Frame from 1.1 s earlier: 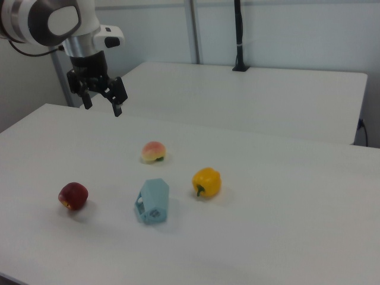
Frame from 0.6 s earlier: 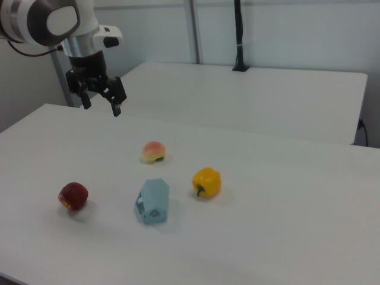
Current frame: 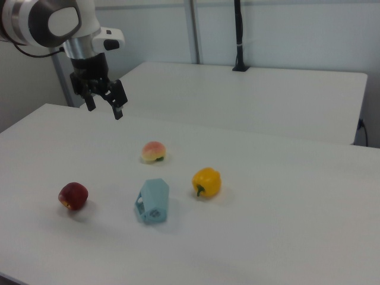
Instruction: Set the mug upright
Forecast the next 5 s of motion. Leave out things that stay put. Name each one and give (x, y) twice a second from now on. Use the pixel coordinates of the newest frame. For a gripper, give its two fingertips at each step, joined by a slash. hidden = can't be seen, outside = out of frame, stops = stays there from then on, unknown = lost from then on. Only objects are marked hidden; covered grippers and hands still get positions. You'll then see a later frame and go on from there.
light blue mug: (153, 201) (153, 201) (153, 201) (153, 202) (154, 204) (154, 205) (143, 188) (131, 169) (124, 157) (128, 158) (132, 161)
gripper: (119, 117)/(94, 110) (134, 132)/(128, 121) (147, 169)/(152, 158) (149, 190)/(156, 181) (144, 194)/(149, 187) (152, 200)/(153, 196) (151, 196)/(151, 196) (148, 178)/(147, 177) (130, 150)/(128, 149) (133, 144)/(130, 143) (145, 165)/(142, 164)

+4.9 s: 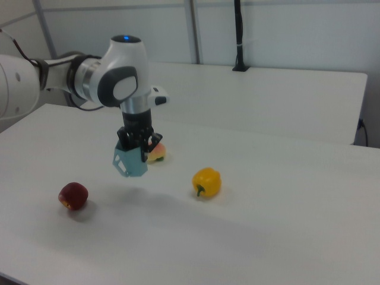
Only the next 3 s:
light blue mug: (131, 159) (134, 170) (135, 178) stops
gripper: (145, 160)/(142, 159) (148, 178)/(145, 178) (157, 179)/(139, 176) (151, 144)/(126, 137) (113, 111)/(88, 102) (100, 105)/(75, 95) (114, 112)/(87, 105)

